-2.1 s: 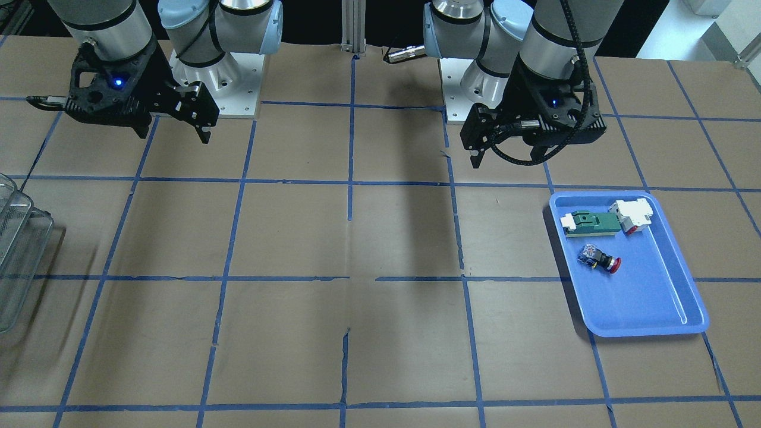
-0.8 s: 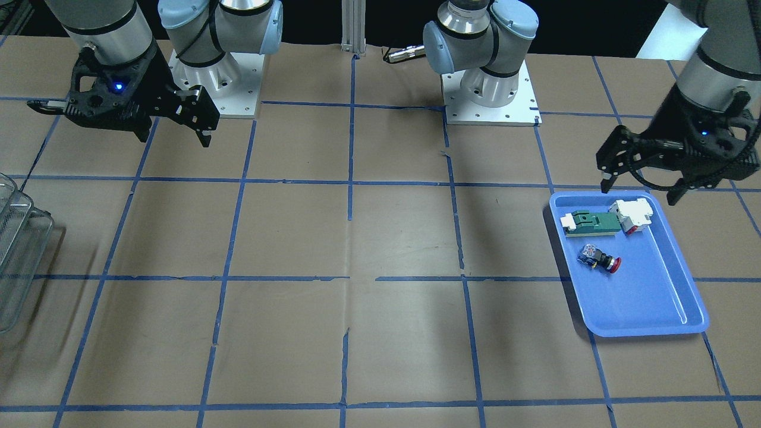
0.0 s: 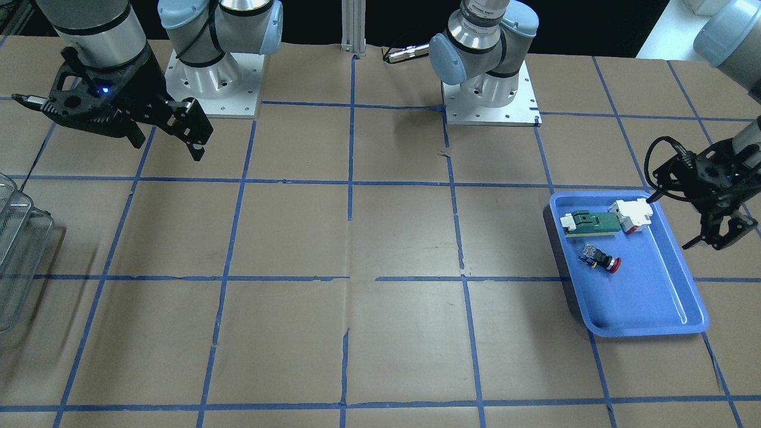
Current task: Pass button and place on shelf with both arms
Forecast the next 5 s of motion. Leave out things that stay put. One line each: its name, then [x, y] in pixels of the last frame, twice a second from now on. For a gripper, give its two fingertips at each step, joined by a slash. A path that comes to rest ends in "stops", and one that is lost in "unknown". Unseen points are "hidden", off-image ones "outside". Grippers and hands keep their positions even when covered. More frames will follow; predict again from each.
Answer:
red-capped push button: [601, 259] [601, 259] [601, 259] [601, 259] [601, 260] [603, 261] [604, 262] [603, 264] [600, 262] [568, 259] [506, 255]
robot's left gripper: [683, 246]/[649, 204] [657, 267]/[651, 225] [628, 279]/[634, 244] [613, 275]/[619, 244] [610, 276]/[616, 246] [609, 276]/[615, 249] [616, 275]/[618, 260] [616, 278]/[618, 263] [613, 277]/[614, 262] [596, 275]/[596, 259] [544, 272]/[542, 255]
robot's right gripper: [198, 156]/[143, 145] [190, 163]/[143, 141] [183, 163]/[155, 128] [187, 161]/[180, 119] stops

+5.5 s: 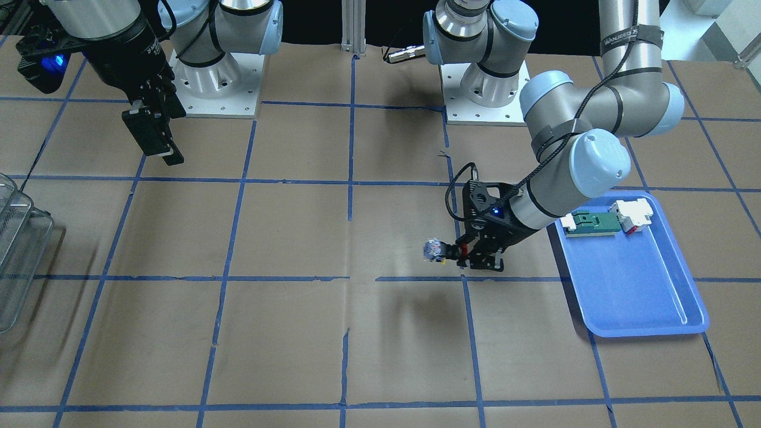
red-capped push button: [446, 251] [398, 232] [351, 214] [303, 195] [295, 190] [289, 185] [287, 185] [286, 184] [283, 181] [280, 176] [276, 171]
robot's left gripper: [461, 264]/[459, 246] [387, 249]/[387, 230] [337, 228]/[337, 209] [316, 214]/[316, 195] [305, 208]/[305, 188] [303, 206]/[303, 186] [302, 205]/[302, 185] [301, 205]/[300, 185] [299, 203]/[298, 183] [296, 197]/[295, 177] [293, 194]/[293, 173]
robot's right gripper: [177, 162]/[180, 119] [177, 172]/[181, 127] [182, 192]/[192, 144] [185, 192]/[196, 144] [187, 171]/[190, 124] [200, 157]/[165, 129] [209, 157]/[154, 150] [221, 153]/[159, 169] [232, 135]/[181, 174] [243, 135]/[209, 181] [242, 140]/[214, 190]

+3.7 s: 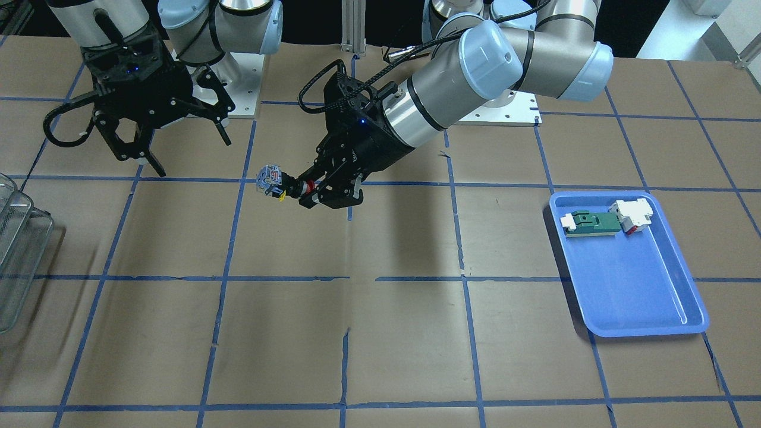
red-capped push button: [285, 184] [282, 179] [278, 174] [275, 169] [270, 165] [265, 161] [266, 155] [266, 148] [266, 142] [265, 136] [253, 135]
robot's left gripper: [300, 205]/[299, 185] [298, 201]/[297, 181] [295, 196]/[294, 175] [290, 191]/[290, 171] [285, 190]/[285, 170] [280, 185]/[280, 164] [279, 179]/[279, 158] [280, 172]/[280, 152] [280, 168]/[280, 148] [279, 159]/[279, 139] [277, 154]/[275, 133]
robot's right gripper: [225, 145]/[164, 172] [239, 133]/[195, 176] [244, 138]/[213, 185] [243, 139]/[216, 191] [249, 131]/[230, 182] [252, 120]/[236, 171] [258, 118]/[244, 168] [259, 118]/[247, 164] [269, 117]/[259, 160] [267, 125]/[262, 151] [261, 127]/[256, 149]

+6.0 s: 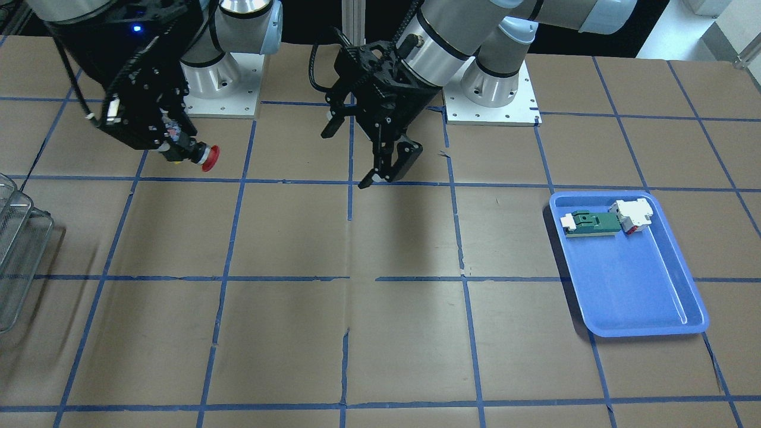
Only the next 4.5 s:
red-capped push button: [190, 147] [27, 173] hidden hidden hidden hidden hidden hidden hidden hidden
robot's left gripper: [366, 189]/[331, 144] [487, 213]/[435, 188] [527, 194]/[471, 183] [540, 179]/[485, 174] [542, 178]/[486, 174] [541, 179]/[485, 175] stops
robot's right gripper: [187, 137]/[176, 159] [21, 155]/outside outside outside outside outside outside [119, 169]/[59, 164] [218, 151]/[160, 140] [202, 143]/[146, 131]

